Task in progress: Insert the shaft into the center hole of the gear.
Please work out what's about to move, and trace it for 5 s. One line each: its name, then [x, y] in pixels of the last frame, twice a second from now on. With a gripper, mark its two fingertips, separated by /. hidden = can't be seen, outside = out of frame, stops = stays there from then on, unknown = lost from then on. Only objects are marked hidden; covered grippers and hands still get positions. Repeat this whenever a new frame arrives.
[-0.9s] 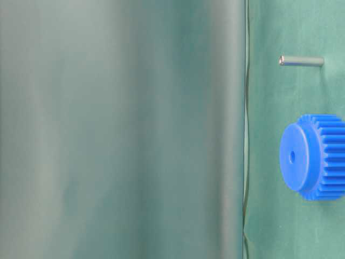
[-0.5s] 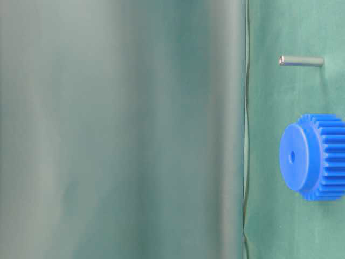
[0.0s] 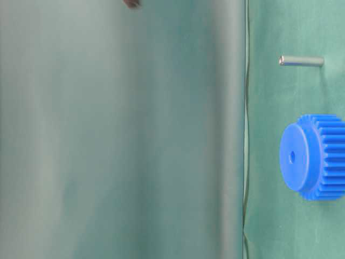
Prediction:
silver metal shaft: [302, 61] [302, 61] [302, 61] [302, 61] [298, 62] [256, 83] [250, 114] [261, 137] [269, 154] [271, 162] [272, 159]
robot's right gripper: [130, 32]/[133, 36] [230, 87]/[223, 80] [269, 92]/[258, 81] [269, 89]/[265, 85] [268, 89]/[265, 87] [228, 99]/[226, 97] [224, 158]/[222, 155] [243, 169]/[241, 165] [230, 176]/[228, 172] [243, 187]/[241, 183] [237, 181]/[235, 177]

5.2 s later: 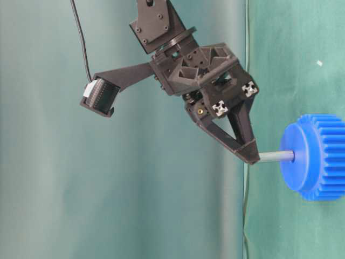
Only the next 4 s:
silver metal shaft: [273, 156] [274, 158] [284, 158] [303, 157] stops
robot's right gripper: [238, 182]/[236, 178] [237, 185]/[236, 181] [249, 184]/[247, 180] [265, 182]/[262, 178] [270, 193]/[255, 170] [186, 179]/[185, 160] [144, 107]/[149, 99] [117, 49]/[128, 51] [119, 49]/[129, 50]

